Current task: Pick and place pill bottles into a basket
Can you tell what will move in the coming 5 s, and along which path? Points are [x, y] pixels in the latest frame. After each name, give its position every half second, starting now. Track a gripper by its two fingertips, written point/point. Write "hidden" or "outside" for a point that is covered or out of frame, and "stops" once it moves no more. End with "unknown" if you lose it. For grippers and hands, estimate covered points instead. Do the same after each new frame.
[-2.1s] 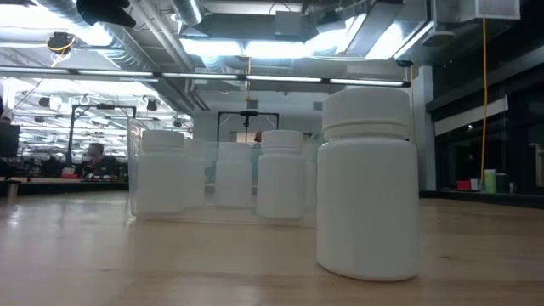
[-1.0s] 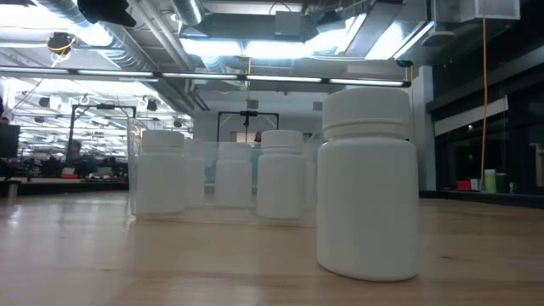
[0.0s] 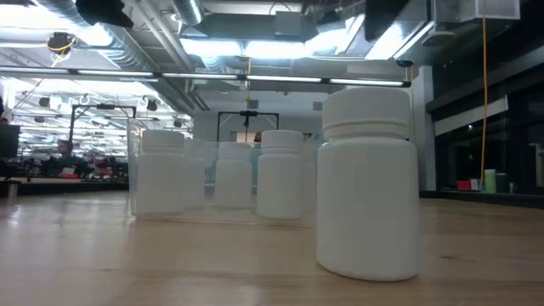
white pill bottle: [367, 184] [367, 184] [367, 184] [366, 184] [364, 184] [362, 184] [360, 184] [361, 179] [335, 96] [278, 22] [255, 50]
robot's left gripper: [133, 27]/[125, 10] [123, 36]/[110, 21] [124, 37]/[113, 23] [125, 38]/[118, 23] [126, 38]/[118, 23] [126, 38]/[118, 23] [126, 38]/[119, 23] [126, 38]/[119, 22] [126, 38]/[120, 23] [130, 34]/[124, 18] [140, 34]/[138, 18]
robot's right gripper: outside/[374, 38] outside/[426, 57] [312, 28]/[391, 89] [319, 70]/[383, 118] [292, 71]/[366, 128] [317, 89]/[380, 132] [329, 167]/[389, 185] [337, 182]/[371, 189] [310, 85]/[349, 119] outside/[296, 3] [250, 46]/[259, 67]

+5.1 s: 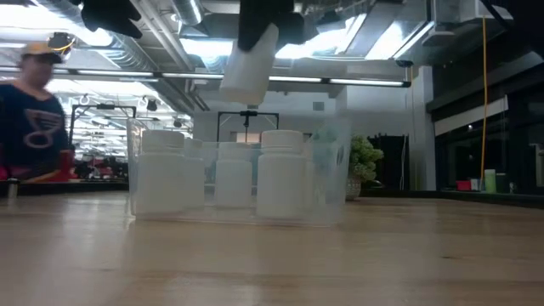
white pill bottle: [252, 59] [247, 66] [228, 69] [226, 102] [233, 134] [235, 157] [235, 168] [228, 168] [212, 172] stops
white pill bottle: [162, 172] [162, 172] [162, 172] [162, 172] [162, 172] [162, 172] [162, 172] [158, 172] [150, 172] stops
robot's right gripper: [246, 52]/[255, 71] [240, 58]/[247, 77] [223, 65]/[230, 79] [222, 98]/[227, 107] [222, 119]/[227, 126] [225, 152]/[229, 155] [233, 169]/[237, 169] [224, 166]/[230, 169] [214, 156]/[224, 166] [223, 105]/[235, 122] [211, 69]/[226, 90]

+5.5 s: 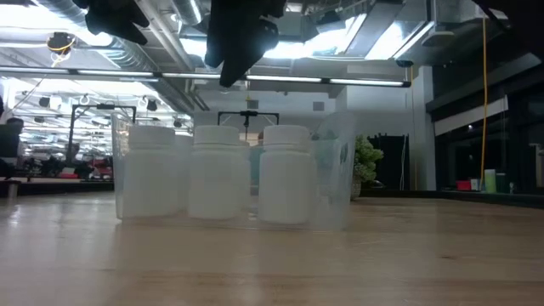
robot's left gripper: [146, 43]/[148, 28] [149, 39]/[150, 23] [155, 31]/[157, 13] [151, 27]/[147, 4] [147, 35]/[145, 21] [127, 15]/outside outside [145, 24]/outside [145, 106]/[133, 78] [142, 115]/[131, 88] [142, 115]/[131, 88]
robot's right gripper: [210, 68]/[224, 88] outside outside outside outside outside outside outside/[473, 1] [508, 3]/[474, 35] outside/[461, 25] outside/[514, 20]

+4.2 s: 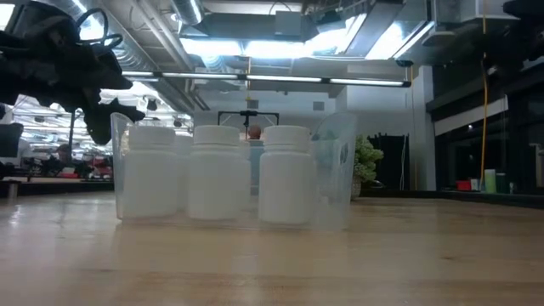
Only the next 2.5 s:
robot's left gripper: [142, 115]/[131, 88] [142, 115]/[131, 88] [143, 114]/[131, 86] [135, 46]/[111, 13] [112, 30]/outside [112, 30]/outside
robot's right gripper: [506, 10]/[471, 41] outside outside/[507, 31] outside outside outside

